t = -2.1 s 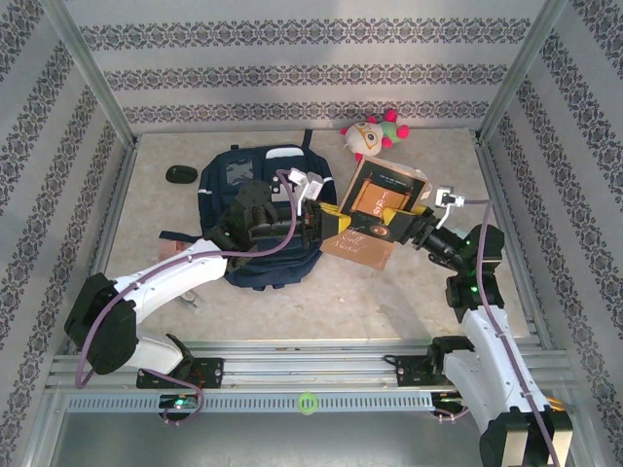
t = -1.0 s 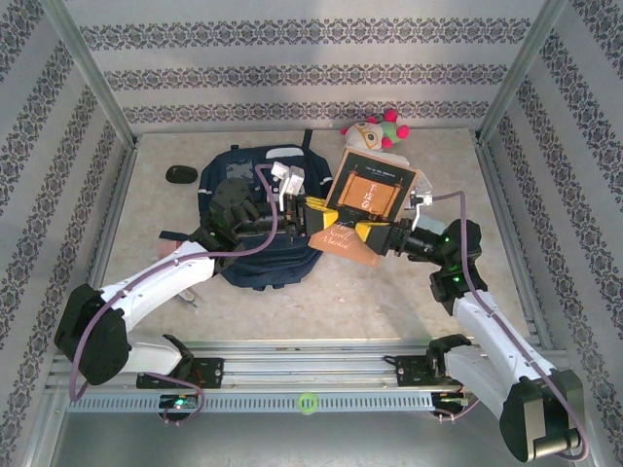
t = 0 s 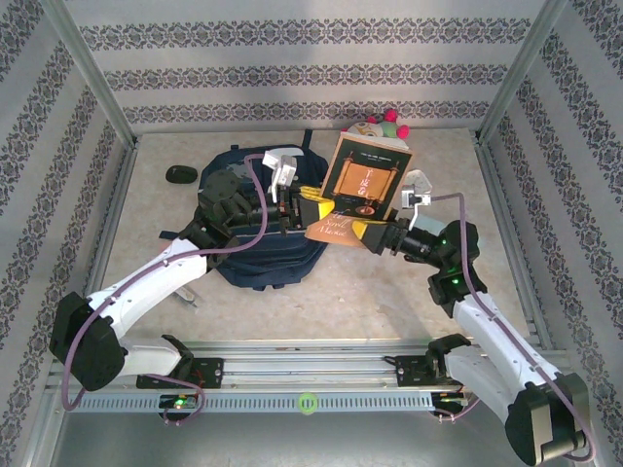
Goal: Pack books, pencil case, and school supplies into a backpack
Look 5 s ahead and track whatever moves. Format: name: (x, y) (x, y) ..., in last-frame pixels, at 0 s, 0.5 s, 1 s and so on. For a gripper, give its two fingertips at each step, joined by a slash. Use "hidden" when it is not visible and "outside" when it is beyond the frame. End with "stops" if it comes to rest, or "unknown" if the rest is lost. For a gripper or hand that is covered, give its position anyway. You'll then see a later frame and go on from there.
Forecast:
orange and black book: (358, 192) (358, 192) (353, 206) (344, 222) (334, 238) (324, 254) (325, 241) (335, 224) (356, 215) (375, 219) (376, 220)
left gripper: (335, 203)/(330, 196) (330, 201)/(326, 193) (317, 220)/(309, 199) (309, 235)/(303, 214) (304, 248)/(301, 232) (298, 261)/(299, 250) (291, 248)/(291, 237) (293, 237)/(287, 219) (287, 246)/(281, 219) (280, 257)/(282, 241) (280, 244)/(280, 233)
right gripper: (352, 224)/(358, 222) (356, 230)/(362, 227) (356, 234)/(363, 230) (352, 243)/(357, 237) (345, 255)/(349, 246) (339, 266)/(341, 255) (350, 255)/(360, 230) (355, 244)/(364, 230) (370, 234)/(376, 230) (382, 237)/(387, 236) (383, 238)/(388, 237)

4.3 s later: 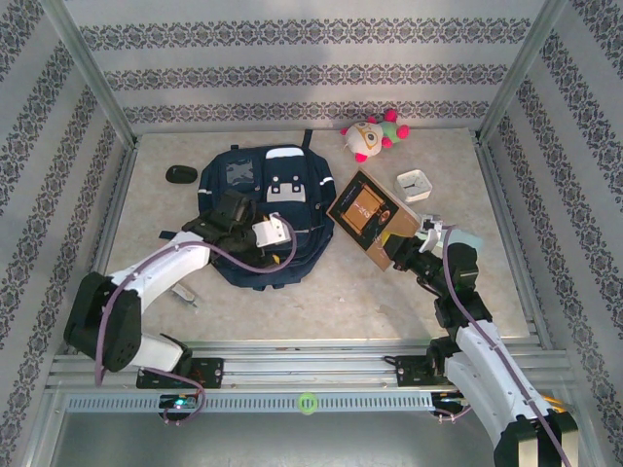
orange and black book: (375, 218) (376, 220) (377, 222) (372, 225) (357, 231) (331, 233) (302, 217) (279, 204) hidden (279, 199) (279, 199)
left gripper: (280, 261)/(282, 244) (280, 248)/(280, 236) (280, 235)/(279, 227) (279, 217)/(277, 212) (277, 192)/(275, 186) (281, 187)/(279, 181) stops
right gripper: (382, 236)/(386, 235) (383, 238)/(388, 237) (384, 239)/(389, 238) (379, 240)/(384, 239) (365, 242)/(370, 242) (338, 243)/(343, 242) (305, 229)/(310, 228) (277, 222)/(283, 219) (272, 214)/(277, 211) (277, 219)/(290, 209) (288, 227)/(303, 216)

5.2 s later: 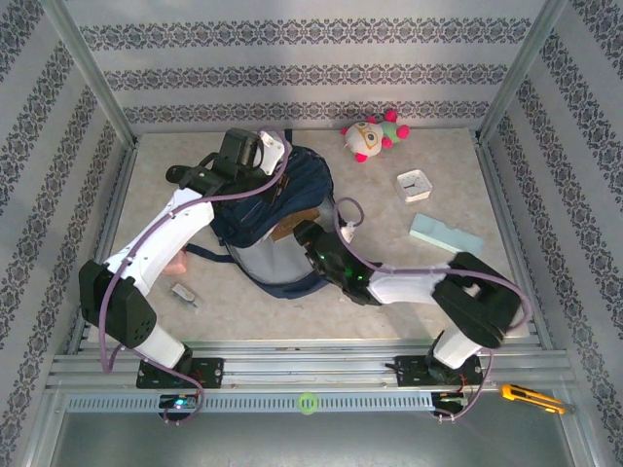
navy blue backpack: (277, 221) (278, 221) (279, 222) (279, 222) (284, 218) (305, 205) (310, 204) (311, 205) (312, 205) (310, 206) (305, 206)
left gripper: (284, 186)/(282, 180) (277, 198)/(276, 186) (266, 209)/(266, 192) (247, 213)/(245, 198) (249, 227)/(248, 213) (257, 248)/(256, 236) (272, 259)/(269, 245) (274, 251)/(270, 241) (274, 243)/(271, 236) (283, 249)/(278, 238) (294, 263)/(288, 243)
right gripper: (294, 232)/(308, 221) (299, 241)/(312, 228) (300, 258)/(310, 241) (287, 291)/(288, 274) (293, 275)/(295, 268) (335, 240)/(339, 234) (340, 239)/(344, 232) (341, 238)/(345, 232) (342, 240)/(346, 233) (339, 241)/(343, 234) (332, 243)/(336, 236)

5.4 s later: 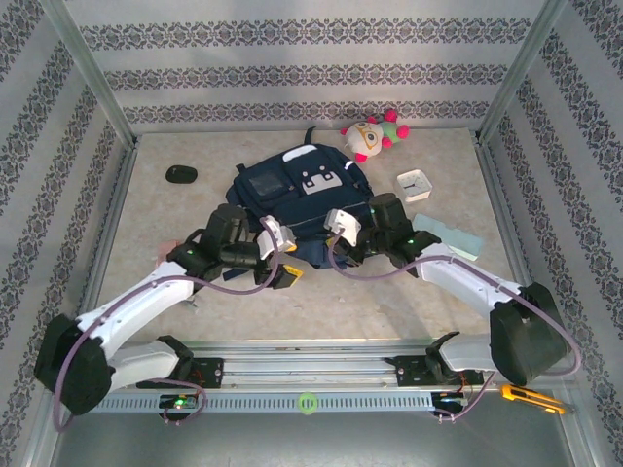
navy blue backpack: (302, 206) (310, 217) (311, 220) (307, 212) (309, 216) (310, 217) (308, 216) (307, 215) stops
left gripper: (303, 273)/(296, 246) (283, 278)/(278, 244) (295, 263)/(294, 257) (297, 260)/(294, 254) (300, 266)/(297, 260) (302, 268)/(299, 262) (303, 268)/(300, 262) (303, 266)/(299, 260) (300, 264)/(296, 258) (292, 268)/(289, 262) (296, 268)/(293, 261)
right gripper: (327, 244)/(331, 237) (336, 261)/(338, 254) (343, 261)/(345, 254) (351, 241)/(364, 223) (329, 268)/(336, 253) (315, 273)/(319, 261) (306, 264)/(309, 254) (308, 265)/(310, 256) (314, 266)/(315, 259) (327, 263)/(329, 258) (307, 273)/(310, 262)

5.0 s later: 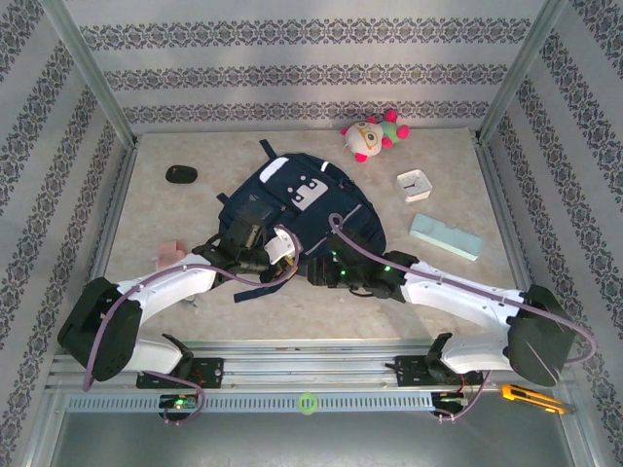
navy blue backpack: (303, 216) (301, 214) (300, 214) (293, 220) (292, 223) (288, 223) (279, 224) (279, 224) (276, 227) stops
left gripper: (296, 268)/(293, 261) (297, 266)/(293, 259) (297, 265)/(293, 259) (289, 270)/(286, 264) (319, 291)/(315, 272) (308, 284)/(307, 277) (278, 287)/(277, 280) (322, 287)/(320, 272) (306, 278)/(304, 272) (308, 278)/(306, 272) (311, 278)/(309, 272)
right gripper: (307, 273)/(310, 262) (311, 265)/(313, 259) (327, 264)/(329, 258) (339, 270)/(340, 264) (332, 279)/(333, 273) stops

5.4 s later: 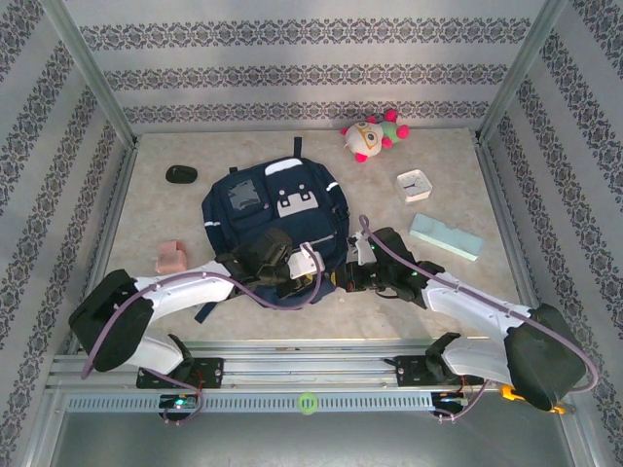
navy blue backpack: (276, 232) (278, 233) (279, 234) (281, 236) (288, 241) (292, 247) (290, 250) (288, 252) (285, 253) (283, 251) (282, 248)
left gripper: (313, 278)/(311, 272) (313, 278)/(311, 272) (313, 278)/(310, 272) (312, 281)/(310, 275) (307, 290)/(306, 284) (314, 299)/(314, 284) (316, 302)/(316, 284) (309, 302)/(310, 290) (303, 301)/(304, 293) (300, 291)/(299, 284) (297, 282)/(294, 274)
right gripper: (330, 280)/(331, 274) (330, 280)/(331, 274) (327, 281)/(328, 275) (337, 277)/(338, 271) (351, 282)/(352, 276) (353, 290)/(354, 283) (356, 283)/(357, 276) (365, 270)/(368, 263) (369, 260)/(373, 253) (353, 266)/(357, 256) (336, 272)/(341, 260)

